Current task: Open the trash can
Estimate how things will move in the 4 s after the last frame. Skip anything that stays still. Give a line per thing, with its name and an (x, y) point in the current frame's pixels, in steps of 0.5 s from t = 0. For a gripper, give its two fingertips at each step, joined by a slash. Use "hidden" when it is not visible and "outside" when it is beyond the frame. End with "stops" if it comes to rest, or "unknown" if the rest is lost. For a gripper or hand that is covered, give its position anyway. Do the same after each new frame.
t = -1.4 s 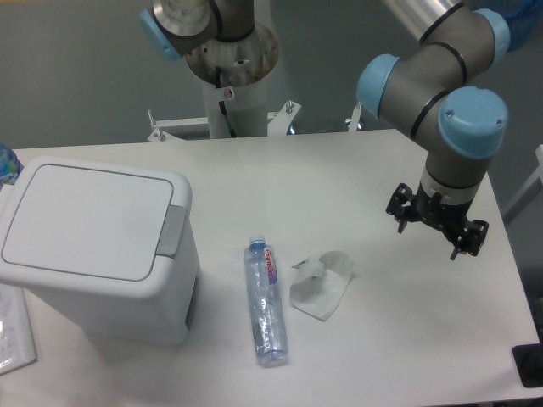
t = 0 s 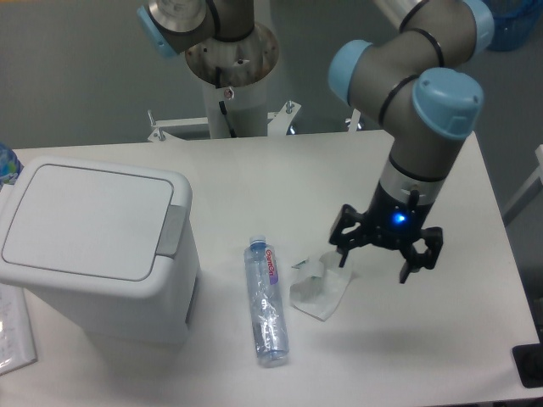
white trash can lid: (87, 221) (87, 221) (87, 221) (87, 221) (87, 221) (65, 196) (25, 179) (17, 180) (17, 180)
gripper: (400, 277)/(344, 264) (349, 279)/(286, 262) (268, 283)/(203, 259) (243, 261)/(182, 237) (236, 260)/(176, 235) (236, 261)/(177, 237) (237, 263)/(178, 239) (272, 267)/(205, 244) (405, 286)/(340, 273)

